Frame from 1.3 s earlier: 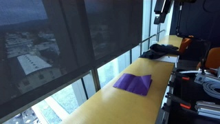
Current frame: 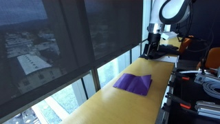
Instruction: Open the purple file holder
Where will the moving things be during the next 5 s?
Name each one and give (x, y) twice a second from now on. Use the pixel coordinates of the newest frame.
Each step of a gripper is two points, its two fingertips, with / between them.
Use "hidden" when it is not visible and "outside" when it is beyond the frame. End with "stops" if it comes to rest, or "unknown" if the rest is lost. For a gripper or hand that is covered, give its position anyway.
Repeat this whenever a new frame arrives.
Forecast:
purple file holder: (133, 84) (133, 84) (133, 84) (133, 84) (133, 84) (133, 85) (132, 86) (130, 84) (128, 79) (125, 69) (124, 71)
gripper: (153, 56)/(147, 59) (150, 64)/(147, 67) (152, 67)/(150, 69) (153, 69)/(150, 70) (150, 73)/(147, 73) (149, 77)/(147, 77) (149, 80)/(147, 80) (146, 79)/(146, 79) (142, 70)/(142, 70) (138, 60)/(138, 60) (137, 62)/(136, 62)

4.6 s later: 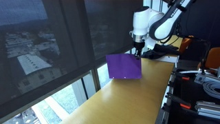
purple file holder: (124, 67) (124, 72) (126, 75) (123, 78) (121, 79) (121, 79) (122, 81) (120, 88) (119, 92) stops
gripper: (138, 59)/(138, 59) (137, 64)/(137, 64) (138, 75)/(138, 75) (133, 79)/(133, 79) (131, 78)/(131, 78) (132, 77)/(130, 80) (132, 72)/(127, 81) (128, 64)/(122, 72) (136, 61)/(132, 65) (139, 57)/(138, 60) (146, 54)/(147, 58)

